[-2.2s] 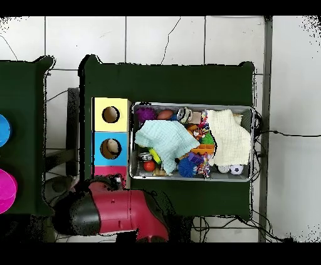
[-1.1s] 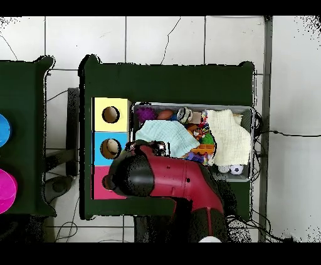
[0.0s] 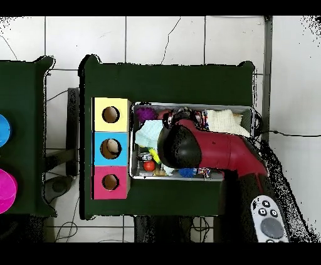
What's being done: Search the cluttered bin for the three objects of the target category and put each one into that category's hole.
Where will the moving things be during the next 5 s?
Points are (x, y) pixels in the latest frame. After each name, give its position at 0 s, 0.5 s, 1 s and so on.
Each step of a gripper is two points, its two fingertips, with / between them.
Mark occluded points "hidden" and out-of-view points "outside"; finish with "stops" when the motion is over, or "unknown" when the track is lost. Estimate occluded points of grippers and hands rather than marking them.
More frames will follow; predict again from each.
crushed clear plastic bottle: hidden hidden hidden hidden hidden (180, 129) (183, 126) (183, 123) (183, 118) (181, 128) (174, 130)
light blue cloth: (167, 142) (167, 142) (167, 142) (167, 143) (169, 145) (172, 148) (174, 147) (173, 142) (169, 137) (167, 141) (166, 142)
crushed silver can: (185, 115) (185, 115) (185, 115) (185, 115) (187, 115) (193, 115) (200, 116) stops
blue spiky ball: hidden hidden hidden (174, 122) (175, 121) (177, 118) (181, 116) (181, 116) stops
gripper: (178, 110)/(190, 109) (180, 106)/(191, 104) (170, 114)/(180, 112) (160, 130)/(169, 128) (164, 140)/(172, 137) (174, 136)/(180, 134) (180, 133)/(180, 133) (176, 131)/(177, 131) (175, 127)/(175, 127) (175, 132)/(175, 132) (170, 145)/(170, 145)

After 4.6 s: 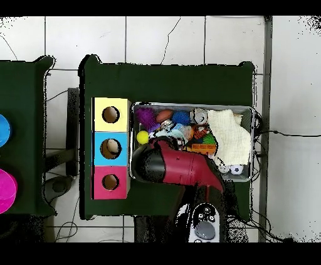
crushed clear plastic bottle: (181, 131) (172, 129) (165, 122) (163, 117) (163, 117) (163, 117) (163, 117) (163, 117) (163, 117) (163, 119) (163, 121)
gripper: (173, 137)/(173, 137) (168, 142)/(168, 142) (151, 137)/(160, 136) (151, 153)/(160, 154) (146, 157)/(156, 158) (151, 127)/(162, 129) (156, 113)/(166, 117) (158, 114)/(168, 118) (152, 118)/(161, 123) stops

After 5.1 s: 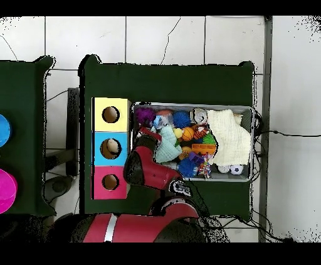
crushed clear plastic bottle: (163, 122) (163, 120) (165, 115) (166, 113) stops
gripper: (151, 121)/(160, 124) (151, 120)/(159, 124) (148, 115)/(157, 118) (141, 108)/(151, 112) (145, 107)/(154, 111) (155, 108)/(164, 112) (161, 109)/(170, 114) (161, 113)/(170, 118) (161, 109)/(170, 113) (163, 107)/(171, 111) (164, 107)/(173, 111)

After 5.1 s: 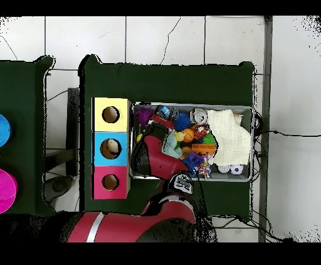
crushed clear plastic bottle: (167, 112) (167, 112) (167, 113) (168, 113) (168, 113) (166, 113) (156, 111) (151, 109) (152, 114) (142, 123) (122, 137)
gripper: (164, 107)/(173, 111) (163, 107)/(171, 112) (163, 107)/(170, 112) (165, 110)/(172, 116) (170, 113)/(170, 113) (169, 113)/(169, 113) (159, 113)/(159, 113) (148, 109)/(148, 109) (154, 115)/(154, 115) (143, 125)/(143, 125) (117, 139)/(117, 139)

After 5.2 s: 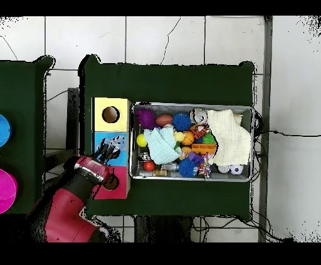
crushed clear plastic bottle: (115, 144) (118, 161) (130, 166) (128, 166) (117, 155) (117, 152) (120, 150) (121, 147) (119, 145) (119, 145) (121, 146)
gripper: (111, 147)/(111, 147) (114, 162)/(114, 162) (129, 169)/(129, 169) (124, 169)/(124, 169) (111, 157)/(111, 157) (110, 154)/(110, 154) (115, 153)/(115, 153) (116, 150)/(116, 150) (114, 147)/(114, 147) (115, 147)/(115, 147) (119, 148)/(119, 148)

